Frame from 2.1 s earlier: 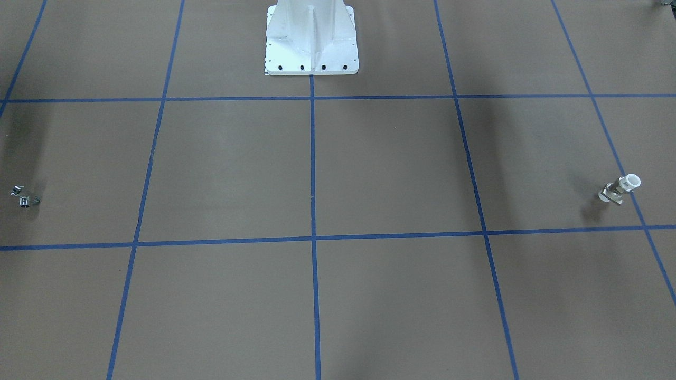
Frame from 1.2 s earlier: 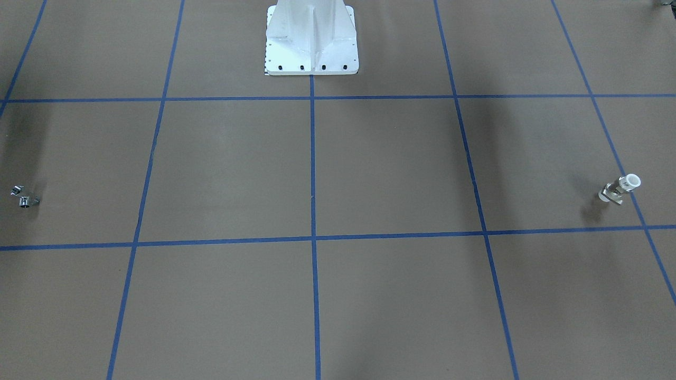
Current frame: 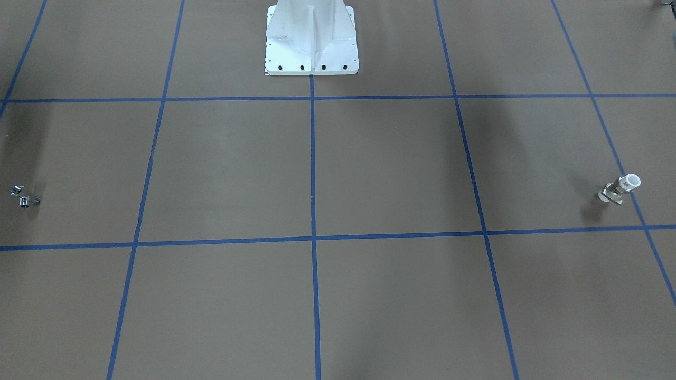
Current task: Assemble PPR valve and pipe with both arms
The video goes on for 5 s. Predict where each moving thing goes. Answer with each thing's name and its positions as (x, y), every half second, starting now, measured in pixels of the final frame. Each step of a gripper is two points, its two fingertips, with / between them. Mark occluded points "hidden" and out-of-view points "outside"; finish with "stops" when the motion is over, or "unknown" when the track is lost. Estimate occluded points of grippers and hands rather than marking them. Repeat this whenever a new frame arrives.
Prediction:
robot's left gripper: outside outside/(652, 163) (665, 176)/(625, 170) (662, 179)/(624, 173) (650, 179)/(613, 173) (645, 182)/(608, 176) (644, 184)/(608, 178) (642, 185)/(610, 180) (639, 187)/(611, 183) (638, 188)/(612, 184) (632, 189)/(615, 187)

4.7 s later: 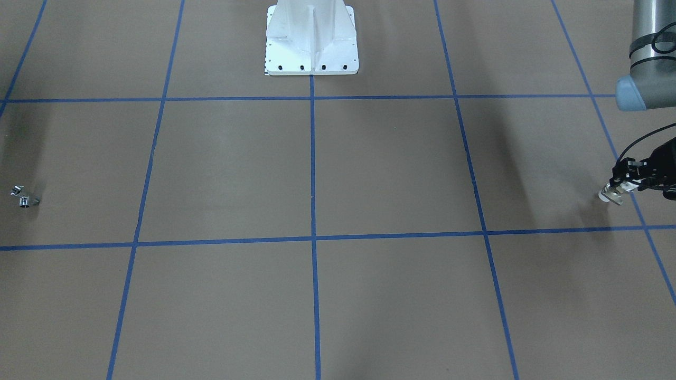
white PPR valve: (619, 190) (610, 199) (600, 209) (525, 204) (400, 189) hidden hidden hidden hidden hidden hidden
robot's left gripper: (637, 188)/(612, 185) (631, 190)/(614, 187) (624, 199)/(606, 196) (560, 204)/(538, 202) (399, 181)/(377, 180) (331, 194)/(311, 193) (318, 197)/(299, 195) (319, 199)/(301, 197) (320, 199)/(302, 197) (322, 199)/(303, 197) (333, 201)/(298, 197)

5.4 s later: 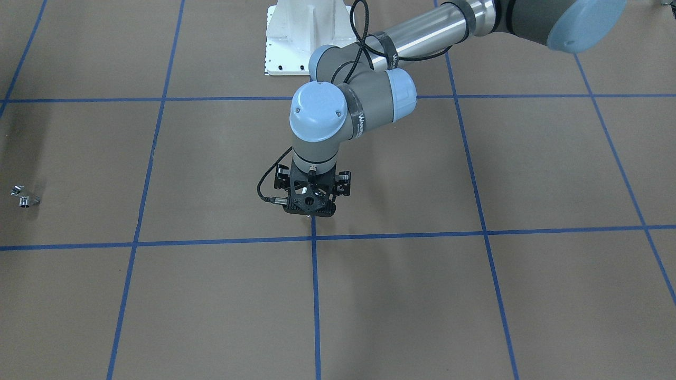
robot's left gripper: (332, 198)/(292, 193) (360, 178)/(316, 174) (431, 178)/(387, 172) (442, 178)/(398, 172) (443, 178)/(398, 172) (443, 179)/(398, 173) (443, 179)/(399, 173) (443, 179)/(399, 173) (443, 179)/(399, 173) (443, 178)/(398, 173) (449, 178)/(405, 172)
robot's right gripper: outside outside outside outside (12, 195)/outside (27, 195)/outside (28, 196)/outside (26, 198)/outside (27, 199)/(2, 205) (24, 200)/(8, 204) (18, 208)/(5, 211)

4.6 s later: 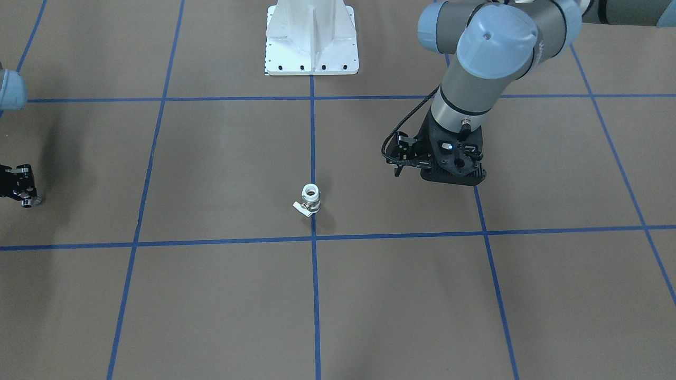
small chrome pipe fitting: (26, 197) (35, 208) (40, 214) hidden hidden hidden hidden hidden hidden hidden hidden
robot's left gripper: (443, 178)/(398, 173) (452, 178)/(408, 172) (511, 190)/(466, 180) (582, 197)/(535, 185) (594, 197)/(548, 184) stops
robot's right gripper: (23, 201)/(10, 204) (18, 210)/(4, 213) (67, 205)/(50, 207) (217, 187)/(202, 187) (283, 174)/(269, 174) (304, 184)/(291, 184) (317, 186)/(304, 187) (320, 193)/(307, 194) stops

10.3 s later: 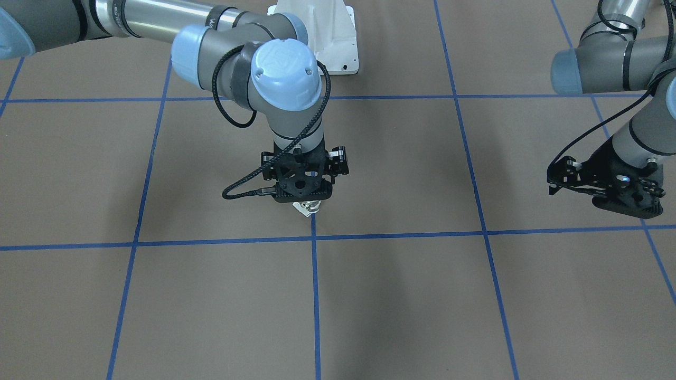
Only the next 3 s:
robot's left gripper: (598, 203)/(552, 192) (600, 201)/(553, 189) (643, 191)/(596, 181) outside/(656, 158) outside outside outside
robot's right gripper: (332, 187)/(286, 190) (229, 174)/(176, 176) outside outside outside outside outside

